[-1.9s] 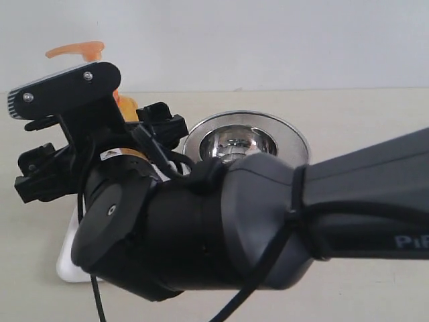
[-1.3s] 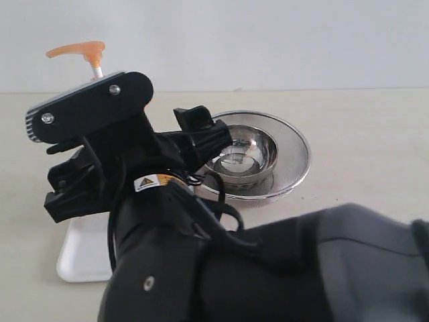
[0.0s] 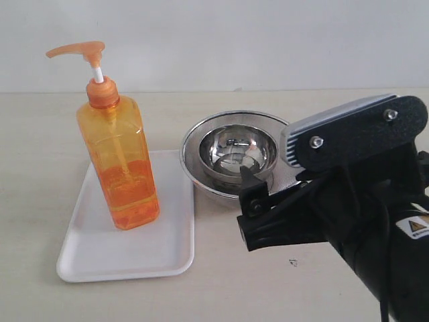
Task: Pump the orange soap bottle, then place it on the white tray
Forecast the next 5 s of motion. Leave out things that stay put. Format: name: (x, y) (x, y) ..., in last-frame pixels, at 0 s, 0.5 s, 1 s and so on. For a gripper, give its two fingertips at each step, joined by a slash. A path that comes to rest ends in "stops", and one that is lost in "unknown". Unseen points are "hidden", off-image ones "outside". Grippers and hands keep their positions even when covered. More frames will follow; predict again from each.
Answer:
robot's right gripper: (248, 169)/(341, 136) (280, 163)/(290, 159) (279, 162)/(285, 160) (280, 161)/(285, 159) (343, 91)/(348, 91) outside outside outside outside outside outside

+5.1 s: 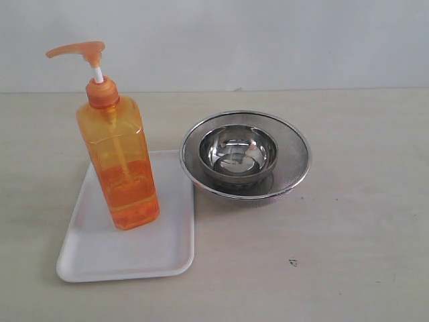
orange soap pump bottle: (116, 150) (116, 150) (116, 150) (116, 150) (119, 151) (112, 151) (106, 152) (112, 132) (109, 134) (107, 136) (110, 143)
robot's left gripper: outside outside (25, 90)/(83, 103) (89, 82)/(142, 96) (101, 81)/(125, 87) (94, 77)/(118, 84) (91, 74)/(110, 83) (96, 49)/(112, 60) (94, 69)/(108, 79) (92, 58)/(107, 68) (102, 73)/(115, 83)

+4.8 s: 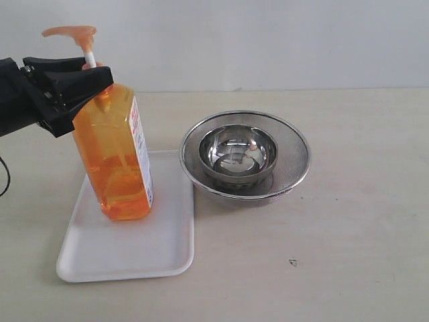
orange soap pump bottle: (110, 140) (111, 147) (112, 152) (111, 153) stops
robot's left gripper: (96, 63)/(110, 73) (102, 73)/(116, 83) (94, 60)/(126, 85) (92, 52)/(123, 81) (86, 80)/(117, 113) (50, 109)/(89, 145) (38, 150)/(61, 217) (24, 159)/(41, 253) outside/(2, 180) outside outside

